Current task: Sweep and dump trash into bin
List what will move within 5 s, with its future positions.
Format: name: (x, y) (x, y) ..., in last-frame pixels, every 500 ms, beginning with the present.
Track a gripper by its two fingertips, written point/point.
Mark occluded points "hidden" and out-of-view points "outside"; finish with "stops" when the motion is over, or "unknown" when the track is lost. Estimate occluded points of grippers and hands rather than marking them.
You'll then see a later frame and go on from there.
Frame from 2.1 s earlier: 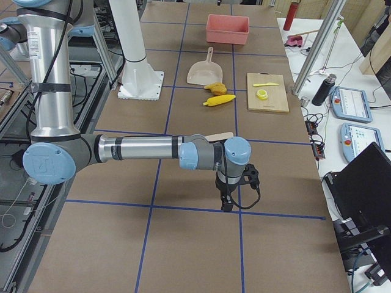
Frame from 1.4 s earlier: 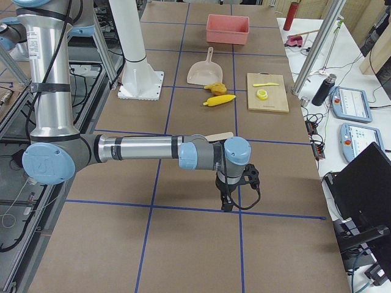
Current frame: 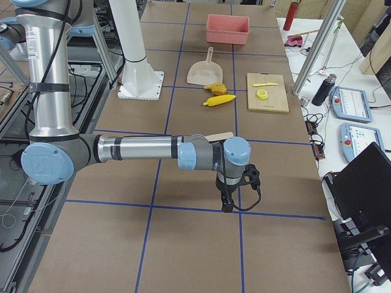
beige hand brush with black bristles: (213, 139) (213, 139) (213, 139) (213, 139) (213, 139) (213, 139) (212, 138) (212, 137) (213, 136) (218, 131) (218, 122)
robot's left gripper: (222, 1)/(222, 6) (227, 5)/(225, 10) (231, 25)/(224, 30) (229, 38)/(220, 41) (222, 44)/(211, 46) (220, 45)/(207, 47) (216, 49)/(204, 49) (213, 56)/(201, 55) (216, 61)/(203, 60) stops
robot's right gripper: (220, 188)/(224, 209) (221, 187)/(225, 208) (229, 157)/(232, 177) (215, 130)/(219, 147) (198, 130)/(203, 144) (188, 132)/(193, 146) (189, 135)/(194, 148) (192, 136)/(195, 145) (193, 139)/(195, 143) (199, 133)/(200, 137) (201, 118)/(201, 121)

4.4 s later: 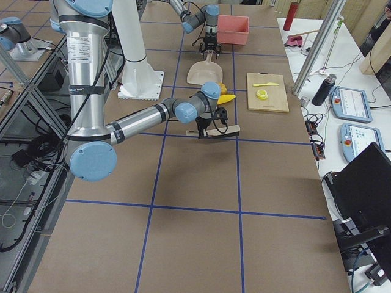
beige hand brush with black bristles: (218, 132) (218, 123) (219, 114) (220, 107) (220, 105) (218, 101) (214, 95) (210, 91) (207, 88) (207, 84) (207, 79)
yellow corn cob: (220, 100) (220, 100) (220, 100) (221, 99) (221, 99) (220, 96) (218, 92) (216, 89) (215, 86) (215, 83) (214, 80)
orange-brown potato: (219, 90) (219, 90) (219, 90) (219, 90) (219, 90) (218, 89) (217, 86) (216, 83) (216, 79) (217, 76) (217, 73)
tan ginger root: (213, 86) (213, 86) (213, 86) (213, 86) (213, 86) (214, 85) (214, 81) (213, 79) (211, 77) (210, 74) (209, 72)
robot's right gripper: (199, 134)/(200, 138) (201, 120)/(202, 124) (197, 108)/(197, 111) (203, 108)/(204, 111) (203, 107)/(204, 109) (200, 103)/(201, 105) (196, 94)/(197, 97) (192, 92)/(193, 94) (191, 89)/(192, 91) (190, 85)/(190, 88) (189, 79)/(190, 82)

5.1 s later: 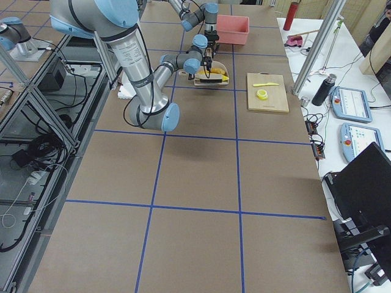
beige hand brush with black bristles: (206, 78) (207, 76) (208, 75) (213, 78) (222, 86) (231, 94) (227, 118) (222, 140) (218, 154) (217, 160) (217, 159)
beige dustpan: (211, 72) (211, 72) (212, 72) (212, 71) (213, 70) (214, 69) (220, 59) (228, 41) (232, 17) (229, 4) (226, 5)
yellow corn cob: (214, 79) (214, 77) (214, 78) (214, 79) hidden hidden hidden (230, 44) (234, 18) (231, 6) (229, 7)
orange-brown potato: (218, 72) (218, 72) (218, 72) (218, 72) hidden hidden hidden (232, 39) (236, 13) (231, 1) (228, 1)
tan ginger root: (208, 71) (208, 71) (210, 71) (211, 71) hidden hidden hidden (223, 40) (227, 15) (224, 3) (221, 3)
robot's left gripper: (212, 60)/(204, 60) (212, 60)/(205, 60) (210, 61)/(206, 61) (210, 61)/(206, 61) (210, 60)/(206, 60) (210, 60)/(206, 60) (213, 55)/(208, 55) (220, 32)/(216, 33) (220, 11)/(217, 12) (212, 2)/(209, 3) outside/(203, 1)
robot's right gripper: (189, 77)/(189, 80) (190, 72)/(190, 75) (190, 69)/(190, 73) (192, 73)/(192, 77) (201, 77)/(201, 80) (211, 92)/(211, 96) (210, 120)/(211, 124) (198, 140)/(198, 144) (196, 153)/(196, 157) (197, 159)/(197, 164) (199, 160)/(199, 165)

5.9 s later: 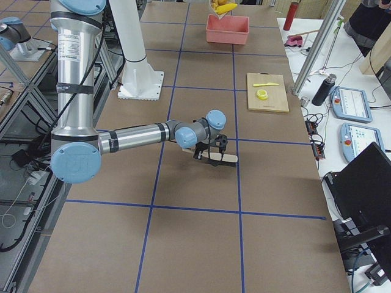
beige dustpan: (222, 6) (222, 8) (223, 9) (225, 8) (223, 22) (219, 46) (217, 57) (214, 64) (212, 72) stops
yellow corn cob: (225, 9) (224, 20) (223, 29) stops
orange-brown potato: (223, 2) (231, 17) (237, 28) (239, 30) stops
tan ginger root: (216, 5) (226, 19) (233, 30) hidden hidden hidden hidden hidden hidden hidden hidden
robot's left gripper: outside outside outside outside (219, 4)/(215, 5) (222, 32)/(217, 33) (213, 52)/(208, 51) (214, 58)/(210, 58) (216, 59)/(208, 58) (223, 51)/(211, 51) (230, 30)/(219, 33)
robot's right gripper: (196, 153)/(195, 157) (193, 152)/(193, 157) (194, 148)/(193, 161) (202, 144)/(201, 159) (227, 138)/(225, 155) (229, 151)/(231, 170) (225, 160)/(227, 179) (220, 165)/(221, 185) (210, 173)/(211, 194) stops

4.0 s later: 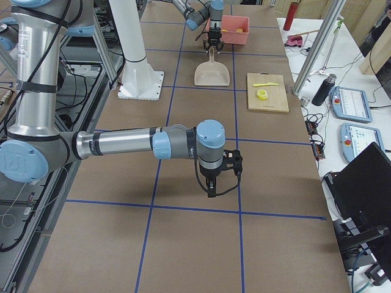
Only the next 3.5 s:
robot's left gripper: (216, 59)/(208, 58) (223, 51)/(211, 51) (230, 30)/(219, 33) (221, 5)/(214, 10) outside stops

